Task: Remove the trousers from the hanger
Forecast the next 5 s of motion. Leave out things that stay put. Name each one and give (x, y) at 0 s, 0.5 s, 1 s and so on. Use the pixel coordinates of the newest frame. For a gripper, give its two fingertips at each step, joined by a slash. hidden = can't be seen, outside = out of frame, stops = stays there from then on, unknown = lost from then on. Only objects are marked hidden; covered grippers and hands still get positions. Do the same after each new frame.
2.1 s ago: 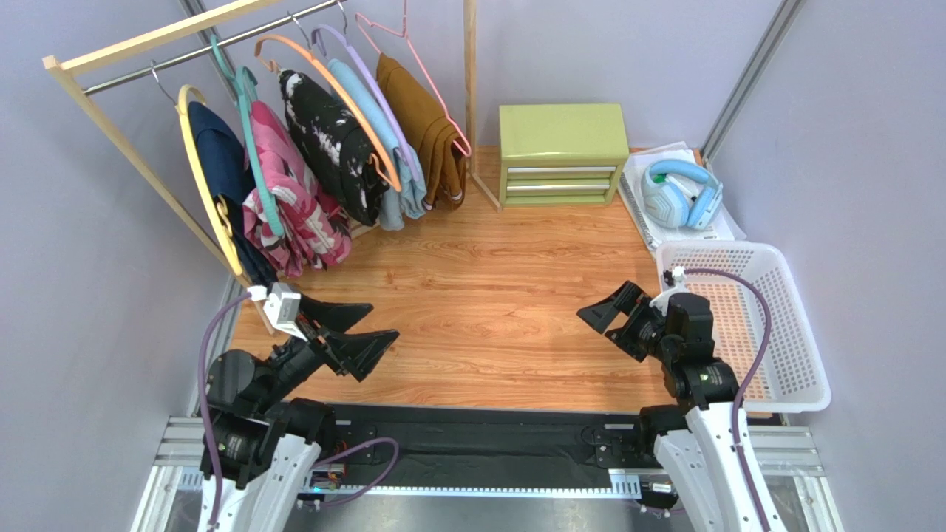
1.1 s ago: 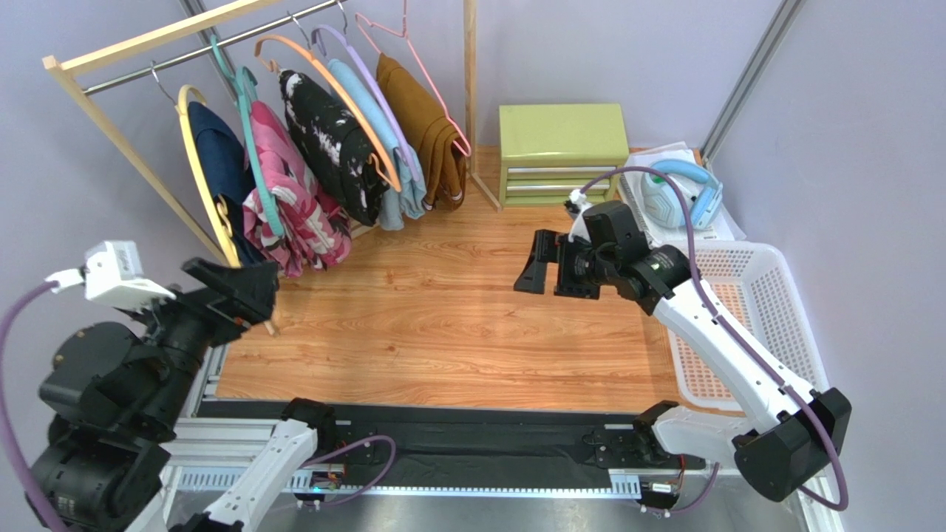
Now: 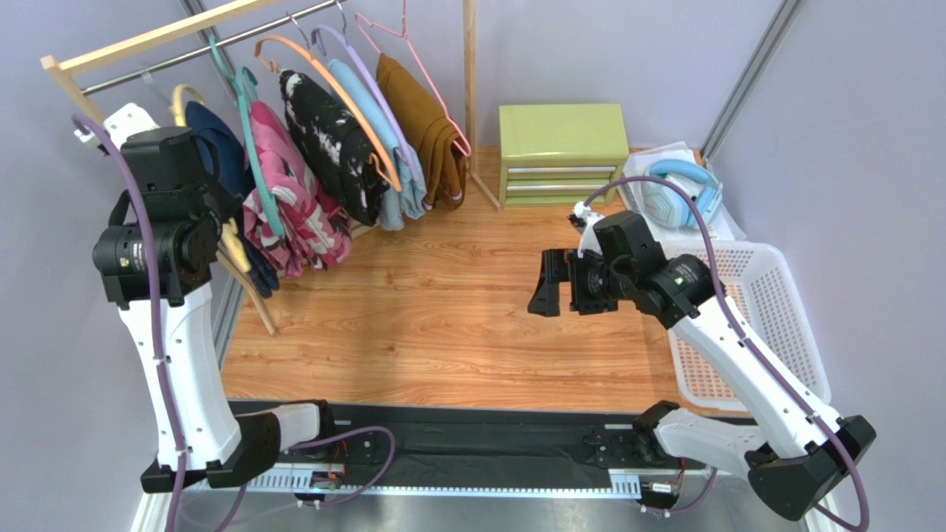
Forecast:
yellow hanger: (207, 177) (192, 171) (204, 186) (227, 172) (226, 167) (219, 168) (219, 171) (210, 173) (211, 160) (204, 150) (208, 162)
navy denim trousers: (231, 198) (225, 211) (244, 243) (239, 215) (238, 209) (228, 189) (229, 200) (218, 198) (213, 170) (201, 151) (207, 166)
teal hanger: (253, 145) (253, 142) (278, 136) (260, 141) (257, 140) (252, 145) (258, 142) (256, 142) (252, 142) (246, 142) (255, 143)
robot's left gripper: (208, 202)/(216, 195) (211, 187)/(214, 185) (213, 184)/(215, 182) (246, 180)/(266, 161) (233, 170)/(245, 149) (236, 171)/(240, 157) (212, 160)/(218, 143) (218, 139)/(219, 139) (226, 138)/(227, 137) (222, 130)/(222, 130) (227, 142)/(228, 142)

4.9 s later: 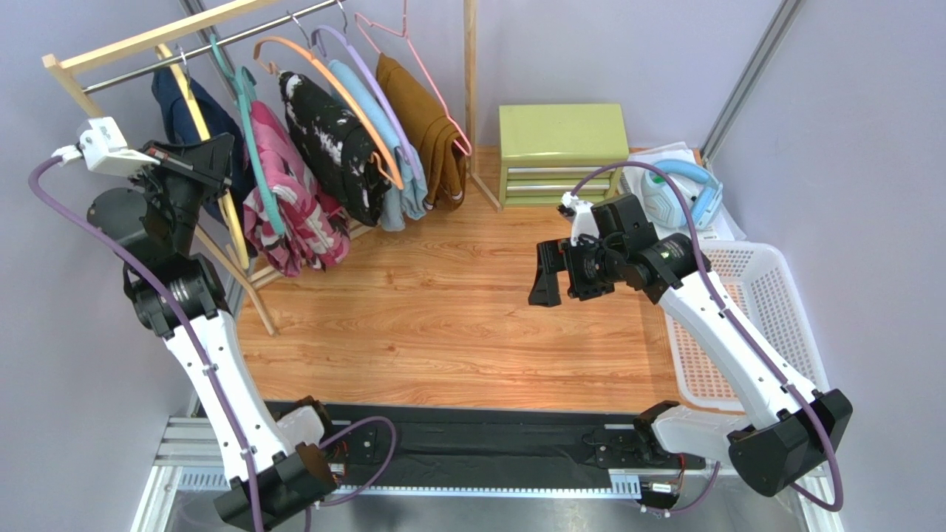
yellow hanger: (205, 151) (220, 209) (262, 307) (326, 348) (335, 319) (327, 301) (381, 297) (433, 256) (440, 229) (435, 232) (421, 226)
navy denim trousers: (204, 155) (222, 215) (265, 320) (340, 342) (367, 314) (364, 302) (411, 321) (456, 287) (449, 254) (454, 260) (436, 251)
robot's left gripper: (225, 136)/(225, 136) (237, 184)/(238, 184) (279, 273)/(279, 272) (345, 310)/(345, 310) (355, 293)/(355, 293) (349, 269)/(349, 269) (411, 281)/(411, 281) (472, 234)/(473, 234) (479, 203)/(479, 203) (466, 196)/(467, 195) (454, 189)/(454, 188)
robot's right gripper: (531, 300)/(568, 292) (530, 302)/(568, 294) (529, 304)/(567, 297) (535, 311)/(574, 305) (540, 311)/(580, 306) (540, 307)/(579, 304) (538, 305)/(577, 303) (539, 303)/(578, 298) (498, 281)/(539, 263) (459, 281)/(503, 258) (442, 285)/(485, 261)

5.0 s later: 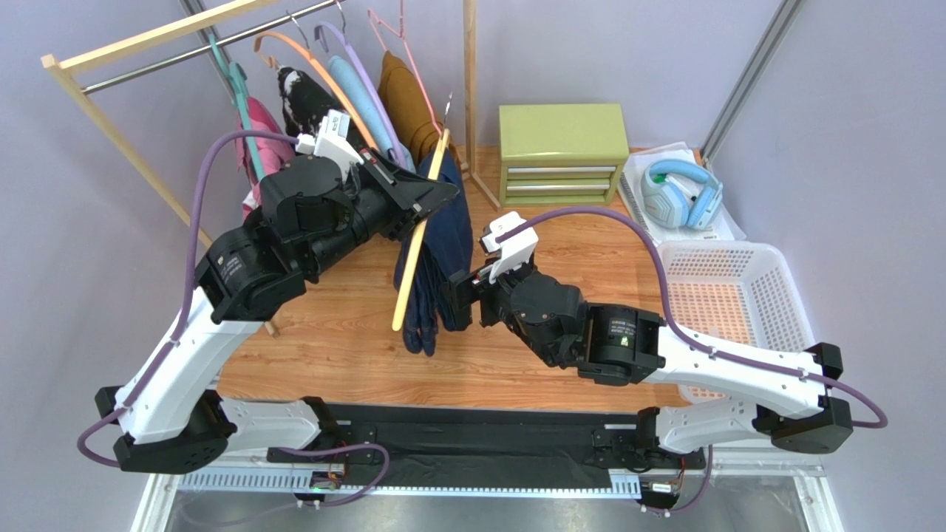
yellow hanger: (421, 226) (420, 226) (417, 227) (417, 228) (417, 228) (417, 228) (414, 230) (414, 231) (414, 232) (411, 243) (397, 258)
navy denim trousers: (436, 251) (433, 253) (441, 253) (437, 253) (439, 253) (435, 253) (439, 254) (439, 254) (440, 243) (476, 203) (570, 186)
robot's left gripper: (454, 189)/(455, 188) (452, 189)/(453, 188) (450, 188)/(450, 188) (450, 189)/(450, 188) (450, 189)/(450, 188) (451, 189)/(451, 189) (448, 189)/(448, 189) (445, 189)/(445, 189) (442, 190)/(442, 189) (438, 199)/(438, 198) (430, 224)/(430, 223)
robot's right gripper: (442, 286)/(485, 262) (432, 280)/(477, 256) (433, 263)/(475, 241) (430, 265)/(473, 241) (430, 254)/(471, 233) (422, 247)/(461, 228) (431, 229)/(441, 224) (436, 223)/(438, 223) (446, 203)/(448, 203) (511, 167)/(513, 167) (607, 118)/(609, 118)

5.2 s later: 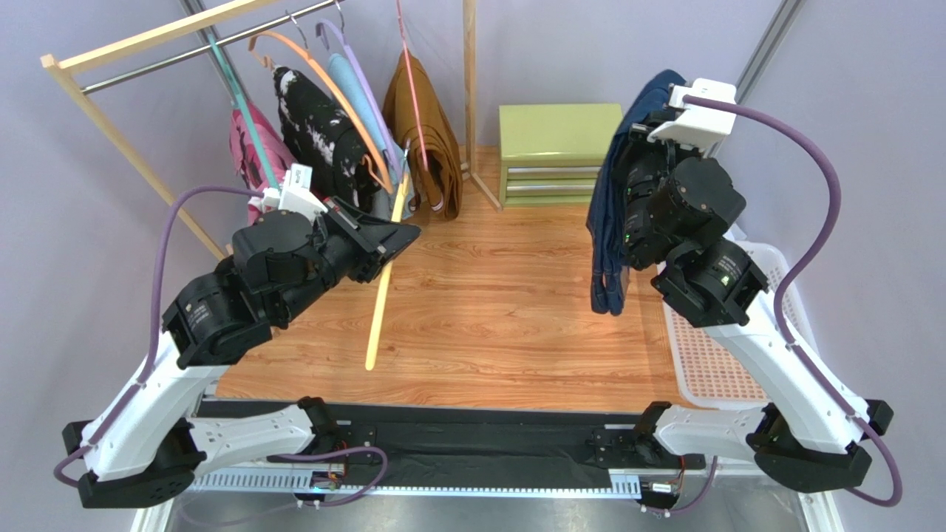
yellow hanger: (387, 265) (383, 266) (386, 263) (390, 260) (395, 244) (397, 232) (392, 223) (279, 215) (140, 237) (196, 281) (257, 236)
navy denim trousers: (625, 186) (690, 226) (808, 283) (784, 291) (703, 294) (701, 308) (701, 313) (705, 319) stops
robot's left gripper: (417, 229)/(417, 228) (416, 232)/(416, 231) (422, 234)/(423, 233) (431, 236)/(431, 236) (434, 222)/(434, 222) (437, 216)/(438, 216) (432, 214)/(432, 214) (299, 234)/(299, 234) (174, 253)/(173, 253) (215, 251)/(215, 251) (295, 201)/(295, 201)
robot's right gripper: (645, 120)/(647, 121) (768, 177)/(770, 178) (834, 243)/(837, 245) (802, 251)/(804, 252) (714, 252)/(715, 252) (687, 270)/(709, 274) (680, 267)/(720, 278) (619, 259)/(662, 263) (578, 264)/(619, 263) (573, 264)/(614, 261) (561, 269)/(603, 259)

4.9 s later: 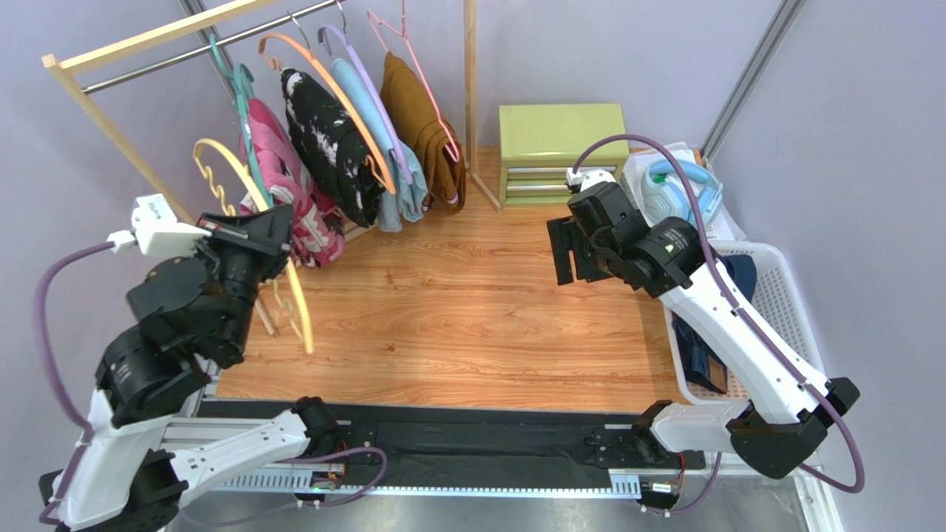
yellow hanger: (257, 239) (259, 212) (244, 184) (222, 182) (199, 173) (203, 175) (228, 171) (236, 168) (231, 166) (228, 169) (220, 166)
robot's left gripper: (290, 205)/(290, 204) (278, 169)/(278, 169) (253, 141)/(253, 141) (247, 145)/(247, 145) (223, 136)/(224, 135) (217, 142)/(217, 141) (227, 156)/(229, 144) (217, 167)/(226, 146) (219, 124)/(227, 106) (236, 123)/(246, 102) (245, 140)/(257, 120)
robot's right gripper: (562, 268)/(604, 259) (559, 275)/(600, 260) (557, 271)/(598, 256) (566, 268)/(610, 252) (570, 266)/(615, 250) (574, 263)/(620, 248) (574, 264)/(620, 248) (572, 261)/(618, 246) stops

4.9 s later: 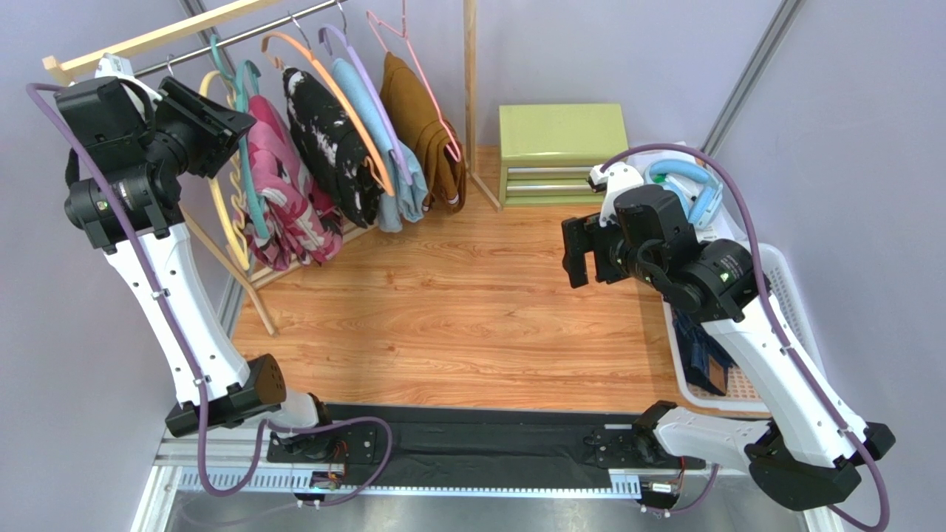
teal hanger: (247, 143) (247, 143) (256, 135) (254, 133) (255, 125) (251, 122) (252, 113) (254, 112) (253, 130) (256, 173) (266, 219)
pink camouflage trousers: (288, 189) (288, 189) (290, 191) (291, 191) (284, 174) (277, 158) (275, 140) (275, 128) (274, 143) (287, 196) (304, 242)
robot's left gripper: (240, 140)/(253, 118) (253, 131)/(261, 117) (264, 110)/(265, 108) (265, 105)/(265, 105) (268, 98)/(268, 98) (264, 102)/(264, 102) (261, 88)/(261, 88) (269, 91)/(269, 91) (265, 108)/(265, 108) (268, 151)/(268, 151) (278, 197)/(278, 197)
robot's right gripper: (567, 263)/(612, 248) (566, 262)/(612, 247) (567, 260)/(614, 246) (567, 260)/(613, 245) (566, 259)/(612, 245) (565, 263)/(611, 247) (567, 262)/(612, 246) (565, 261)/(610, 245) (565, 261)/(610, 244) (562, 263)/(607, 246) (551, 268)/(594, 253)

